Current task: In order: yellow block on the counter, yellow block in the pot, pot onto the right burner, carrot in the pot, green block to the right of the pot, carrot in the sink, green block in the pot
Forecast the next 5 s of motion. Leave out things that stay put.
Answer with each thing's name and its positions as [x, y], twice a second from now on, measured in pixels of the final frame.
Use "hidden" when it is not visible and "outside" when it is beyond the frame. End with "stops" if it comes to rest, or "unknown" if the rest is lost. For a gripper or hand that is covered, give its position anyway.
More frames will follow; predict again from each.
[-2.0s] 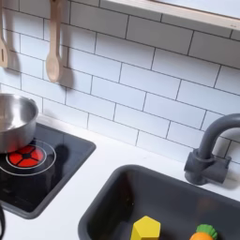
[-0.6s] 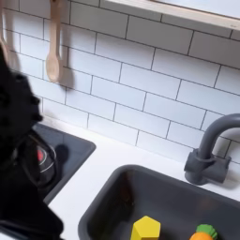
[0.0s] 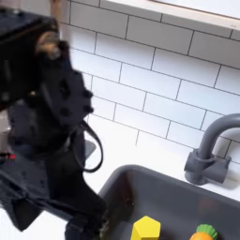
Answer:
gripper: [52, 230] [81, 203] [111, 198] [128, 189] [129, 185] [130, 190] [134, 196] [143, 209] [146, 215] [148, 219] [149, 222]

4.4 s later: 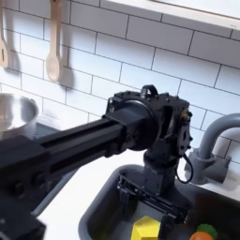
yellow pentagonal block: [145, 235] [145, 235] [145, 235] [146, 235] [147, 238] [147, 226] [134, 198] [115, 175] [89, 154] [78, 161] [70, 177]
gripper: [147, 218] [149, 221] [148, 228] [146, 233] [148, 236] [151, 226] [139, 196] [117, 168] [91, 148] [79, 158] [72, 171]

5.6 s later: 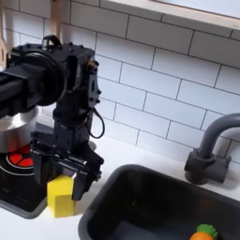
gripper: [63, 180] [64, 174] [68, 142] [84, 128] [103, 131] [136, 148] [151, 171] [137, 186] [119, 176] [103, 158] [79, 147]

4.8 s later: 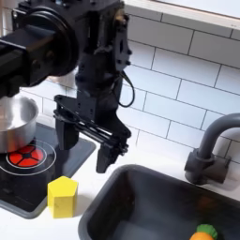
yellow pentagonal block: [63, 197] [63, 197] [63, 197] [63, 197] [63, 197] [63, 197] [63, 197] [61, 199] [59, 200] [58, 190] [65, 166]
gripper: [89, 150] [71, 146] [71, 165] [67, 173] [60, 183] [58, 185] [58, 191] [57, 196] [55, 201] [55, 193] [63, 167]

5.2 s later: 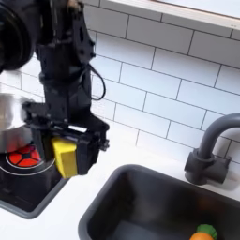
yellow pentagonal block: [69, 156] [88, 140] [107, 140] [107, 134] [77, 128] [49, 120] [32, 107] [17, 101] [12, 99] [11, 100] [5, 103]
gripper: [68, 156] [88, 138] [104, 141] [107, 132] [70, 131] [52, 118] [32, 107] [16, 100] [12, 95] [12, 98] [8, 100]

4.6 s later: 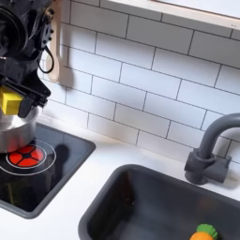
yellow pentagonal block: [11, 100] [4, 104] [1, 113] [0, 120] [0, 120] [0, 117] [0, 117] [0, 117] [0, 117] [0, 118] [1, 126]
silver metal pot: [7, 123] [7, 123] [7, 123] [7, 123] [5, 121] [3, 118] [2, 117] [2, 117] [2, 117] [4, 119] [10, 127]
gripper: [11, 98] [4, 100] [0, 105] outside outside outside outside outside [2, 106] [5, 110] [10, 125]

